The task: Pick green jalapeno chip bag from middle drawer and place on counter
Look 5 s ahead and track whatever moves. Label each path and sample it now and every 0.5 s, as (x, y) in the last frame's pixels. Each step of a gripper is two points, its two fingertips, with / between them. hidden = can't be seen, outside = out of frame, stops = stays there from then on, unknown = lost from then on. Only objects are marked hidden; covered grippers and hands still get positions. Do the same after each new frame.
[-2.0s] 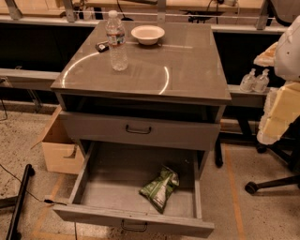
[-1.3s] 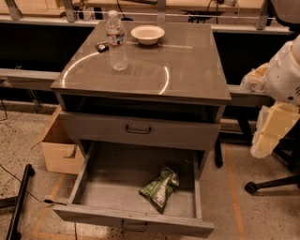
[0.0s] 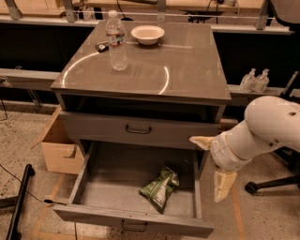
robot gripper with yellow fingers: (190, 139)/(217, 201) (187, 140)/(216, 201) (178, 148)/(208, 204) (167, 157)/(198, 207) (157, 160)/(189, 204) (155, 163)/(185, 204) (153, 167)/(182, 206) (151, 170)/(176, 205) (151, 176)/(169, 201) (151, 183)/(161, 197) (155, 186)/(161, 194)

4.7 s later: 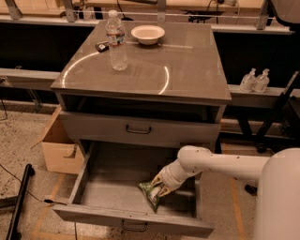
green jalapeno chip bag: (159, 188) (166, 191) (176, 188) (185, 183) (191, 179) (190, 165) (190, 150) (190, 135) (189, 126) (188, 110) (188, 83)
robot gripper with yellow fingers: (151, 185)/(159, 195) (157, 187)/(162, 193) (168, 182)/(172, 187) (179, 175)/(183, 181) (187, 170)/(190, 177) (187, 154)/(190, 162) (187, 138)/(190, 147) (188, 122)/(191, 132) (186, 112)/(189, 122) (185, 96)/(188, 106) (186, 67)/(188, 77)

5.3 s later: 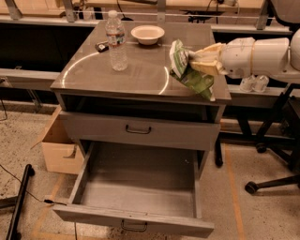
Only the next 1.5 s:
green jalapeno chip bag: (191, 71) (188, 62) (180, 59) (176, 62)
robot gripper with yellow fingers: (188, 56)/(191, 65) (185, 46)/(188, 55) (177, 44)/(179, 53) (178, 41)/(173, 56)

